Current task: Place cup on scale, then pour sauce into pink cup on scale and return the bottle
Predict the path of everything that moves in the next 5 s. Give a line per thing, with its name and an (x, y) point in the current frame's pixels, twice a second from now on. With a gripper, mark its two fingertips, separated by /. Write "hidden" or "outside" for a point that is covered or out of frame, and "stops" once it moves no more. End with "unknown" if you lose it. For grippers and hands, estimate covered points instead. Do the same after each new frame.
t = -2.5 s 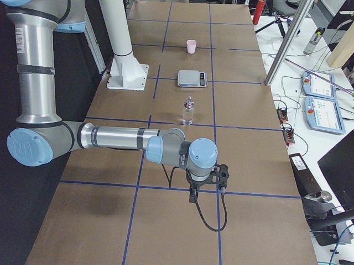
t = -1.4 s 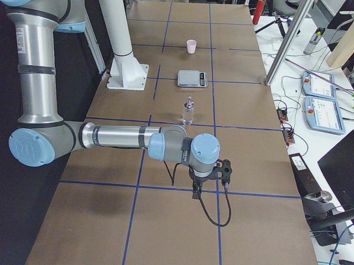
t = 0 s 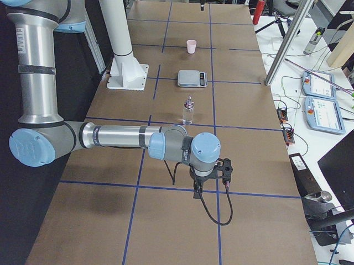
pink cup: (191, 46) (191, 46) (191, 46) (191, 46) (191, 46) (191, 46) (191, 44) (191, 41) (191, 51) (191, 59) (191, 64)
robot's left gripper: (202, 8)/(202, 10) (196, 24)/(197, 29) (191, 35)/(194, 40) (190, 37)/(193, 43) (189, 39)/(191, 45) (189, 41)/(191, 45) (189, 43)/(189, 43) (189, 37)/(189, 37) (191, 46)/(191, 46) (187, 61)/(187, 61) (187, 66)/(187, 67)
robot's right gripper: (198, 172)/(197, 193) (201, 166)/(201, 187) (202, 163)/(202, 184) (204, 161)/(205, 181) (204, 160)/(205, 181) (205, 160)/(205, 181) (206, 158)/(207, 178) (206, 156)/(207, 177) (206, 155)/(206, 175) (206, 152)/(207, 173) (206, 152)/(207, 172)

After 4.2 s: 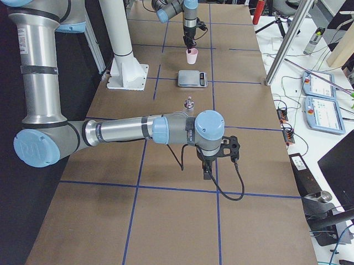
pink cup: (191, 56) (191, 61) (191, 66) (190, 71) stops
robot's left gripper: (189, 53)/(189, 53) (187, 64)/(187, 64) (187, 67)/(188, 67) (187, 67)/(189, 69) (184, 59)/(189, 64) (187, 46)/(192, 52) (192, 33)/(196, 38) (197, 18)/(200, 23) (199, 12)/(199, 19) (199, 6)/(197, 13) (198, 6)/(195, 13)
robot's right gripper: (206, 154)/(207, 174) (206, 152)/(207, 173) (206, 152)/(207, 172) (206, 152)/(207, 172) (205, 147)/(206, 167) (192, 116)/(191, 133) (181, 88)/(178, 103) (173, 89)/(169, 101) (171, 97)/(169, 109) (174, 101)/(174, 113) (176, 106)/(177, 117)

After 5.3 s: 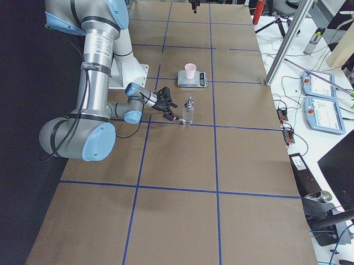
clear glass sauce bottle: (188, 112) (188, 112) (188, 112) (188, 112) (188, 112) (189, 111) (193, 107) (196, 103) (201, 93) (204, 84) (204, 79)
robot's left gripper: (198, 7)/(195, 14) (198, 7)/(195, 14) (199, 6)/(195, 13) (199, 6)/(196, 13) (199, 6)/(196, 12) (200, 6)/(197, 12) (200, 5)/(197, 12) (200, 5)/(197, 12) (200, 1)/(197, 8) outside outside
robot's right gripper: (177, 108)/(179, 119) (180, 107)/(182, 118) (184, 108)/(185, 119) (185, 109)/(187, 119) (188, 107)/(190, 117) (190, 107)/(192, 117) (194, 109)/(196, 115) (198, 102)/(201, 108) (203, 91)/(206, 97) (206, 84)/(210, 87) (207, 79)/(211, 79)

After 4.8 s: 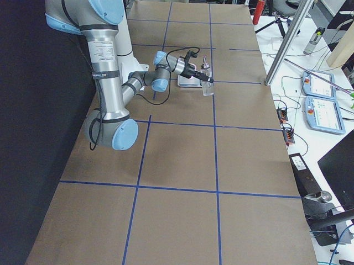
clear glass sauce bottle: (206, 79) (201, 79) (198, 79) (199, 79) (201, 77) (202, 75) (202, 73) (202, 71) stops
robot's right gripper: (208, 81)/(213, 82) (203, 77)/(207, 76) (200, 81)/(203, 79) (201, 81)/(204, 78) (204, 78)/(206, 72) (205, 76)/(206, 68) (205, 76)/(206, 66) (205, 75)/(206, 65) stops

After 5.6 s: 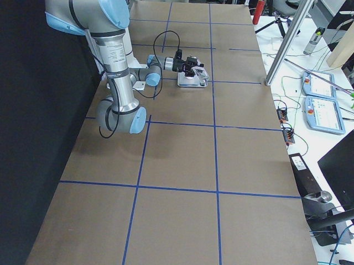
clear glass sauce bottle: (200, 72) (198, 67) (195, 65) (198, 72) (202, 81) (204, 93) (203, 104) (199, 108) (196, 111) (195, 112) (193, 113)
robot's right gripper: (202, 74)/(204, 67) (200, 69)/(203, 65) (198, 67)/(200, 67) (198, 65)/(200, 70) (207, 79)/(206, 86) (208, 94)/(206, 102) (208, 104)/(205, 111) (203, 107)/(200, 114) (201, 110)/(198, 117) (198, 111)/(195, 118) (197, 112)/(195, 119)

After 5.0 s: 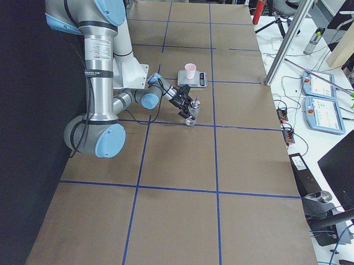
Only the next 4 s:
robot's right gripper: (197, 112)/(195, 119) (197, 113)/(194, 120) (197, 113)/(194, 120) (197, 110)/(193, 120) (194, 111)/(190, 121) (190, 113)/(186, 123) (188, 111)/(184, 121) (184, 106)/(180, 116) (175, 101)/(170, 111)

